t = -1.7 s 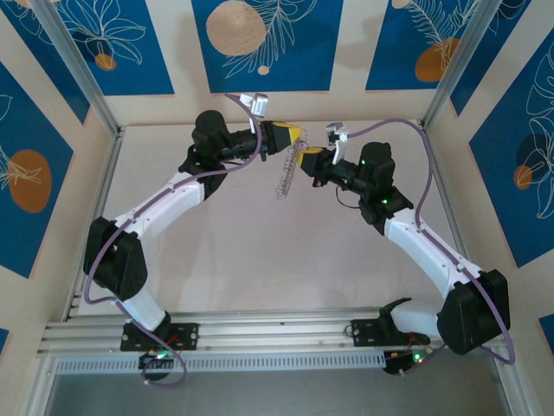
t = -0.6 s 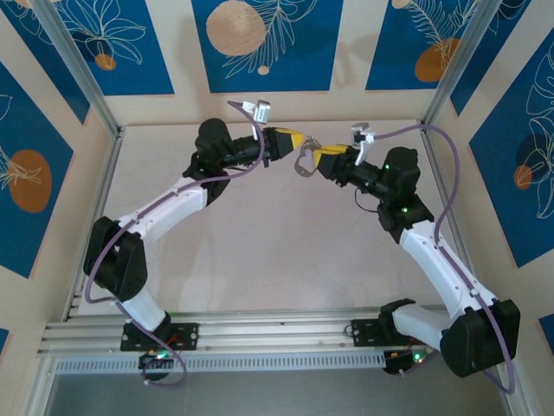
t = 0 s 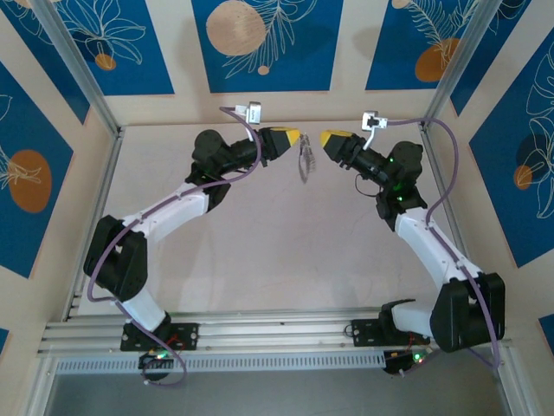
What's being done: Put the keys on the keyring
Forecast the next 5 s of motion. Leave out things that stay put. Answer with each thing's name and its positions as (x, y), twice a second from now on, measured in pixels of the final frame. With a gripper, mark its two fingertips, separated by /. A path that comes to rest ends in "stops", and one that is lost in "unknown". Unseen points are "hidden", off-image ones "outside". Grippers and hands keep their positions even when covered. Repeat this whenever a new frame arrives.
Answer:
metal key organizer with rings: (306, 158) (304, 157) (302, 156) (296, 158) (299, 157) (300, 159) (299, 160) (300, 168) (301, 178) (298, 172) (296, 166)
key with purple tag: (307, 152) (306, 150) (304, 149) (304, 149) (304, 150) (305, 149) (308, 153) (309, 162) (313, 169) (314, 161) (311, 156)
robot's left gripper: (299, 133)/(299, 133) (298, 130)/(298, 130) (298, 130)/(298, 131) (298, 130)/(298, 130) (298, 130)/(298, 130) (300, 131)/(300, 132) (290, 138)/(293, 141) (283, 143)/(287, 147) (286, 141)/(290, 146) (297, 134)/(299, 139) (293, 131)/(294, 136)
robot's right gripper: (321, 134)/(326, 132) (309, 127)/(312, 125) (303, 128)/(305, 127) (302, 130)/(303, 128) (302, 133)/(303, 133) (305, 134)/(305, 133) (308, 139)/(308, 139) (309, 146)/(309, 146) (313, 152)/(313, 152) (316, 152)/(316, 152) (312, 141)/(312, 141)

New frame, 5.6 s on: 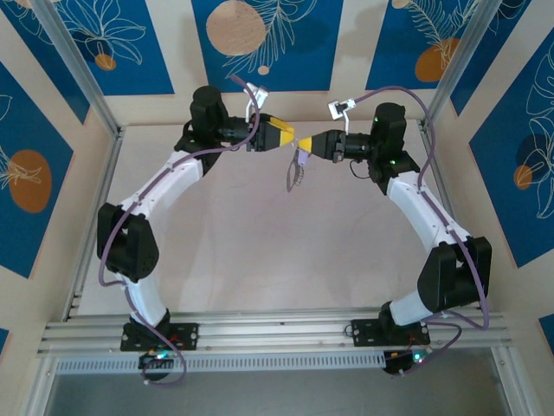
metal key organizer with rings: (295, 168) (295, 167) (295, 166) (294, 165) (294, 165) (293, 165) (294, 165) (292, 162) (286, 157) stops
key with purple tag: (303, 158) (303, 156) (302, 155) (302, 154) (303, 154) (302, 153) (302, 154) (300, 154) (292, 149) stops
robot's left gripper: (293, 131)/(292, 136) (294, 132)/(293, 135) (294, 132)/(293, 135) (294, 135)/(293, 136) (294, 136)/(294, 137) (296, 138)/(296, 138) (297, 138)/(297, 138) (294, 137)/(294, 137) (285, 130)/(285, 130) stops
robot's right gripper: (300, 143)/(300, 143) (299, 142)/(300, 141) (300, 140)/(300, 140) (299, 140)/(299, 140) (299, 140)/(299, 140) (299, 140)/(299, 139) (299, 139)/(299, 139) (301, 135)/(302, 133) (312, 148)/(317, 145) (296, 155)/(305, 150) (291, 148)/(300, 142)

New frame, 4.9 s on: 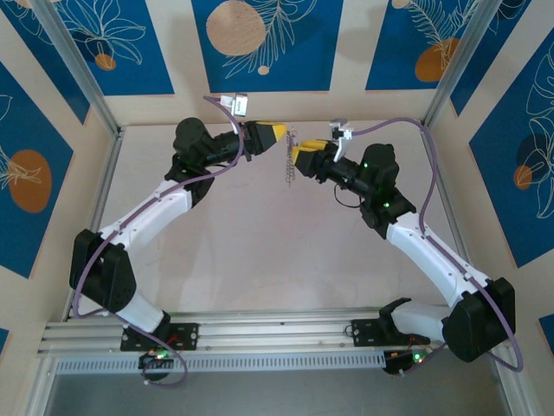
metal key organizer with rings: (290, 158) (282, 158) (277, 162) (275, 161) (283, 166) stops
robot's left gripper: (286, 128)/(286, 128) (287, 128)/(287, 129) (287, 128)/(287, 128) (287, 128)/(287, 128) (290, 134)/(290, 134) (290, 134)/(290, 134) (294, 137)/(294, 137) (293, 135)/(293, 135) stops
robot's right gripper: (292, 149)/(301, 144) (289, 144)/(290, 143) (283, 147)/(283, 147) (281, 147)/(281, 147) (288, 152)/(289, 152) (282, 154)/(282, 154) (298, 154)/(303, 148) (314, 134)/(318, 129) (300, 131)/(303, 127) stops

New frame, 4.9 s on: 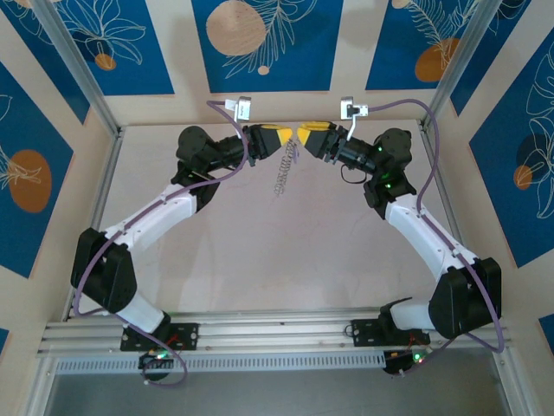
metal key organizer with rings: (285, 166) (290, 163) (287, 166) (289, 163) (291, 159) (291, 159) (284, 165) (283, 165) (283, 162) (282, 157) (281, 151)
key with purple tag: (294, 153) (293, 153) (292, 152) (295, 150) (299, 144) (297, 146) (290, 152) (288, 153) (288, 150) (288, 145) (288, 139)
robot's left gripper: (292, 132)/(292, 132) (292, 132)/(292, 132) (292, 131)/(292, 131) (292, 130)/(292, 130) (287, 132)/(290, 137) (278, 123)/(282, 130) (281, 132)/(285, 138) (284, 135)/(285, 137) (286, 136)/(286, 136) (288, 132)/(288, 132) (282, 119)/(282, 119)
robot's right gripper: (297, 131)/(300, 127) (298, 133)/(301, 128) (297, 137)/(298, 133) (295, 137)/(295, 136) (300, 129)/(300, 129) (296, 132)/(296, 132) (289, 139)/(289, 139) (289, 140)/(288, 139) (288, 139)/(288, 138) (311, 143)/(313, 137) (298, 158)/(306, 152)

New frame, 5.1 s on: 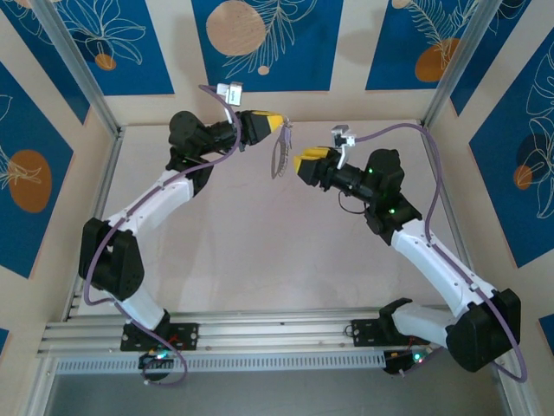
metal key organizer with rings: (280, 150) (282, 148) (283, 146) (273, 150) (276, 154) (271, 157) (271, 159) (289, 149) (283, 151) (274, 155) (287, 145)
robot's right gripper: (295, 157)/(304, 151) (289, 147)/(299, 141) (286, 138)/(294, 132) (284, 144)/(284, 143) (282, 143)/(282, 142) (280, 143)/(281, 143) (277, 143)/(278, 143) (278, 152)/(284, 145) (304, 150)/(312, 145) (305, 128)/(309, 125) (302, 118)/(308, 113)

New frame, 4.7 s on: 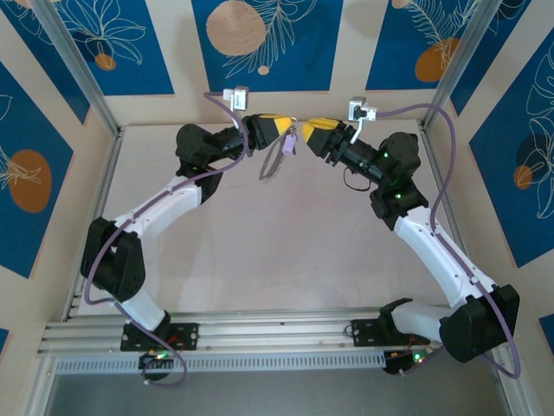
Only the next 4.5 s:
metal key organizer with rings: (275, 153) (294, 140) (284, 149) (281, 147) (286, 138) (293, 140) (300, 142) (304, 144) (296, 144) (288, 145)
key with purple tag: (289, 143) (297, 137) (293, 131) (290, 132) (294, 134) (300, 132) (305, 131) (308, 130) (301, 133) (294, 136)
robot's left gripper: (290, 121)/(290, 121) (288, 118)/(288, 118) (285, 112)/(285, 112) (285, 112)/(285, 112) (287, 113)/(287, 113) (288, 113)/(288, 113) (289, 115)/(289, 116) (270, 103)/(270, 105) (279, 112)/(279, 114) (282, 117)/(281, 119)
robot's right gripper: (304, 125)/(310, 121) (301, 114)/(306, 109) (297, 109)/(301, 106) (294, 109)/(297, 106) (292, 109)/(294, 107) (292, 109)/(292, 109) (299, 113)/(299, 113) (304, 107)/(304, 107) (292, 115)/(292, 114) (287, 115)/(287, 115)

